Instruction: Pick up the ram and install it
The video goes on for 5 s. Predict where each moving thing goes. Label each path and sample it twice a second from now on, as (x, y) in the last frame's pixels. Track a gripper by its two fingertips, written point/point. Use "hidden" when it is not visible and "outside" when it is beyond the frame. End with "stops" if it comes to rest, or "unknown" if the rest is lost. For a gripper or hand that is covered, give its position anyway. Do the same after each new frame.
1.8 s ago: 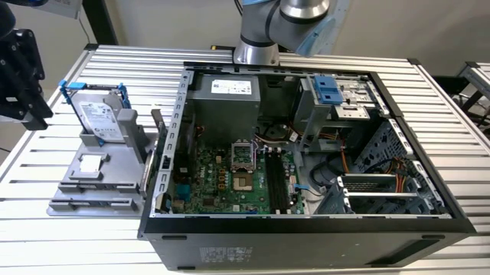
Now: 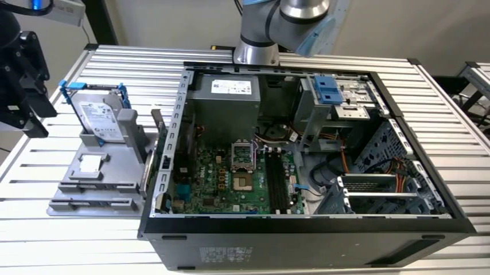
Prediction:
gripper: (51, 96)/(29, 145) (54, 100)/(33, 149) (58, 105)/(37, 153) (61, 109)/(40, 157) (62, 111)/(42, 159) (63, 112)/(43, 160) (66, 116)/(46, 163) (69, 120)/(49, 167) (71, 123)/(51, 170) (73, 126)/(53, 173) (76, 130)/(56, 176)

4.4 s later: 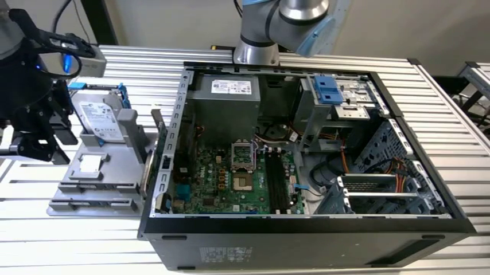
gripper: (73, 125)/(53, 172) (75, 129)/(56, 176) (77, 132)/(58, 178) (79, 135)/(60, 181) (81, 137)/(62, 183) (83, 141)/(65, 186) (84, 144)/(66, 189) (86, 147)/(68, 192) (88, 150)/(70, 195) (89, 154)/(72, 198) (90, 158)/(73, 203)

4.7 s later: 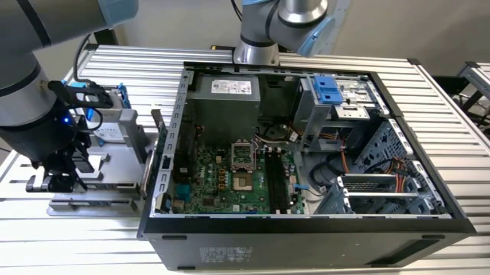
gripper: (89, 155)/(72, 200) (90, 160)/(73, 205) (92, 163)/(75, 208) (93, 165)/(76, 210) (94, 169)/(77, 214) (95, 172)/(78, 217) (96, 173)/(80, 218) stops

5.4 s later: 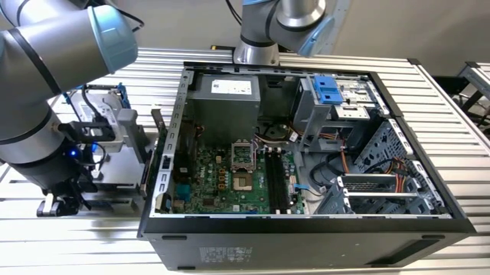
gripper: (93, 176)/(77, 220) (93, 177)/(76, 220) (93, 177)/(77, 221) (93, 177)/(77, 221) (93, 177)/(77, 221) (88, 201)/(88, 201) stops

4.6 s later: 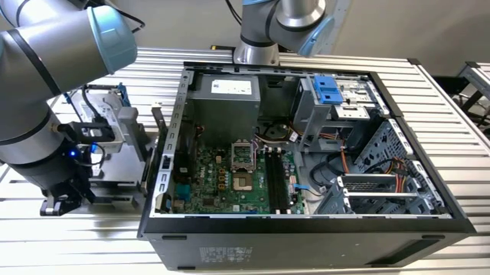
gray RAM stick: (92, 199) (91, 198) (89, 197) (88, 195) (86, 193) (84, 190) (82, 188) (80, 186) (78, 184) (76, 182) (73, 179)
gripper: (88, 200)/(88, 200) (86, 199)/(86, 199) (85, 197)/(85, 197) (83, 196)/(83, 196) (82, 194)/(82, 194) (80, 191)/(80, 191) (78, 190)/(78, 190) (76, 187)/(76, 187) (74, 185)/(74, 185) (72, 182)/(72, 182) (69, 179)/(69, 179)

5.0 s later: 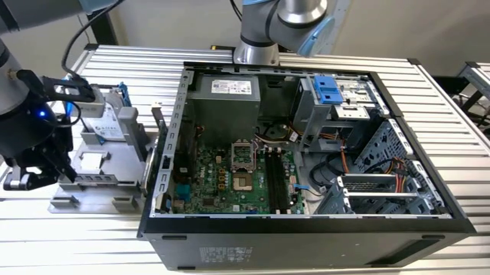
gray RAM stick: (73, 179) (71, 175) (68, 171) (65, 166) (62, 162) (59, 157) (55, 152) (52, 148) (50, 145) (47, 141) (45, 138)
gripper: (69, 179)/(69, 179) (66, 175)/(66, 175) (63, 171)/(63, 171) (59, 167)/(59, 167) (56, 163)/(56, 163) (52, 158)/(52, 158) (48, 153)/(48, 153) (44, 148)/(44, 148) (39, 143)/(39, 143) (34, 137)/(34, 137) (33, 135)/(33, 135)

